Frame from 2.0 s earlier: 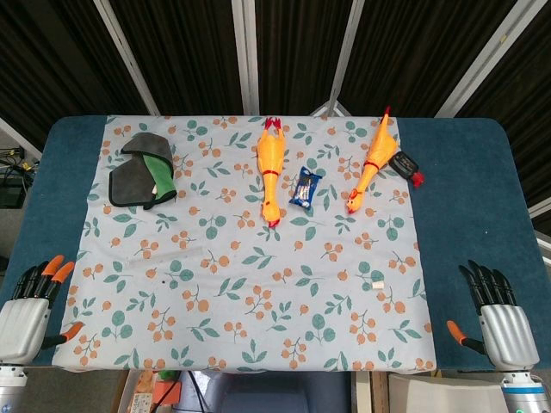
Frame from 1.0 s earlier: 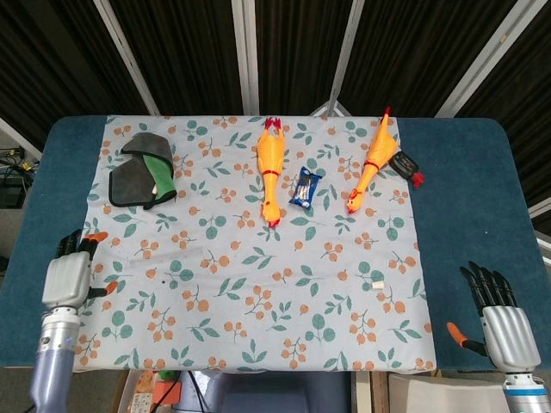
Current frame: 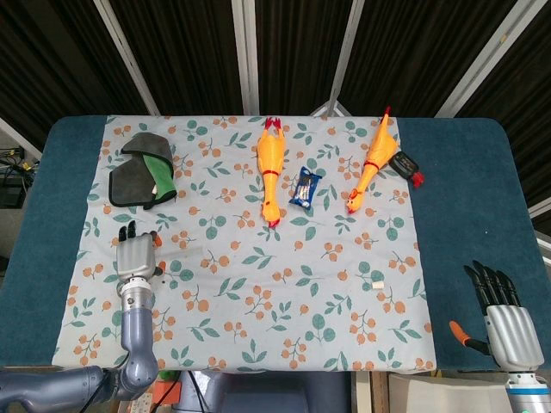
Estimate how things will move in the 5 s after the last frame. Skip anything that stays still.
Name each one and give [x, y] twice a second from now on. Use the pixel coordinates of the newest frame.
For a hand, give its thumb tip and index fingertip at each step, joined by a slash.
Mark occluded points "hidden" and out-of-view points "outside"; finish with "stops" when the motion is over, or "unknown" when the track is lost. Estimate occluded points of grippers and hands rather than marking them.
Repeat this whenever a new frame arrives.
clear glass test tube: [164, 256] [164, 256] [164, 256] [165, 256] [168, 252] [173, 244] [179, 239] [187, 234] [196, 231] [198, 232] [204, 235]
left robot hand: [164, 266]/[159, 244] [164, 269]/[160, 252] [168, 268]/[164, 252] [170, 267]/[167, 253] [173, 260]/[171, 248] [178, 249]/[176, 239] [183, 245]/[182, 236] [184, 240]/[182, 229] [190, 236]/[190, 225] [192, 236]/[192, 226] [196, 240]/[196, 230]
right robot hand: [450, 322]/[465, 266] [450, 322]/[465, 265] [452, 322]/[467, 265] [451, 321]/[467, 265] [451, 321]/[467, 265] [450, 321]/[464, 265] [440, 319]/[450, 263] [407, 307]/[408, 254] [369, 299]/[362, 271] [374, 294]/[368, 270] [378, 294]/[372, 272]

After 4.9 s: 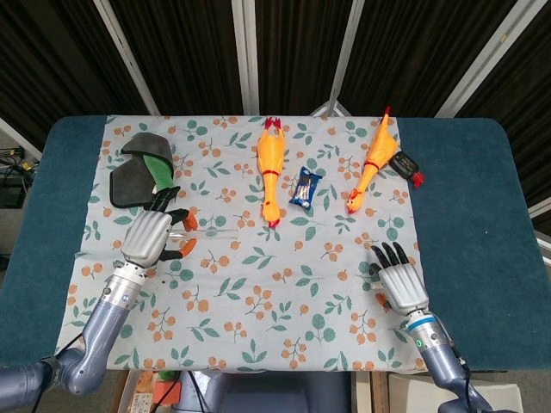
clear glass test tube: [202, 234] [209, 238] [214, 241] [214, 240] [214, 239] [224, 237] [247, 226] [268, 217] [272, 215] stops
small white stopper: [378, 285] [378, 285] [378, 285] [378, 285] [377, 285] [379, 264] [376, 216] [364, 200] hidden hidden hidden
left robot hand: [195, 239]/[195, 229] [202, 244]/[203, 234] [206, 246]/[207, 236] [206, 245]/[207, 235] [205, 243]/[206, 234] [216, 242]/[217, 232] [244, 233]/[243, 223] [263, 225]/[262, 214] [266, 222]/[264, 213] stops
right robot hand: [377, 294]/[371, 271] [380, 292]/[377, 274] [381, 290]/[379, 277] [380, 290]/[378, 277] [379, 289]/[377, 278] [381, 269]/[381, 258] [378, 221]/[380, 209] [367, 205]/[366, 192] [348, 206]/[343, 193] [334, 207]/[326, 194] [328, 207]/[320, 193]

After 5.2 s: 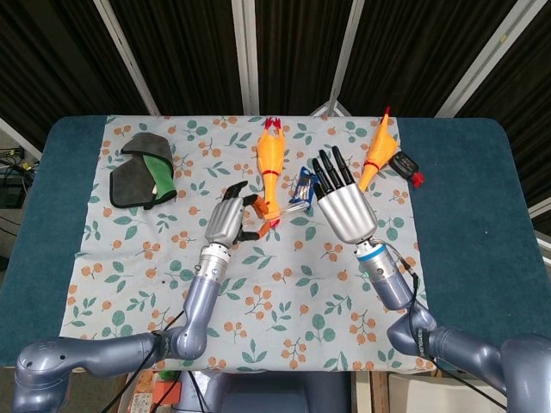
clear glass test tube: [275, 215] [278, 218] [274, 216] [278, 219] [280, 220] [281, 220] stops
left robot hand: [269, 223]/[267, 213] [274, 225]/[270, 215] [270, 224]/[267, 214] [275, 226]/[271, 217] [275, 227]/[273, 218] [277, 228]/[274, 218] [278, 228]/[276, 219] [280, 229]/[278, 219] stops
right robot hand: [326, 206]/[318, 193] [327, 207]/[319, 194] [329, 206]/[321, 193] [326, 208]/[319, 195] [326, 210]/[319, 198] [324, 212]/[316, 200] [323, 214]/[315, 202] [321, 215]/[313, 204] [320, 217]/[311, 206] [322, 217]/[311, 201] [325, 220]/[302, 180]

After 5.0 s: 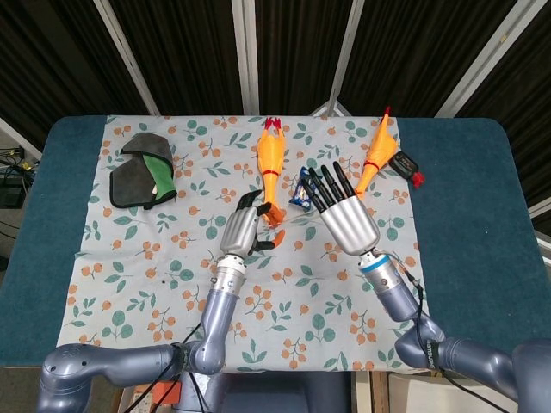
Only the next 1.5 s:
clear glass test tube: [285, 222] [275, 231] [261, 255] [249, 258]
small white stopper: [319, 213] [309, 225] [294, 254] [282, 260]
left robot hand: [283, 231]/[282, 221] [270, 239]/[269, 229] [256, 260]/[257, 250] [244, 262]/[245, 253]
right robot hand: [325, 220]/[302, 180] [346, 218]/[325, 175] [355, 214]/[333, 169] [349, 205]/[337, 168]

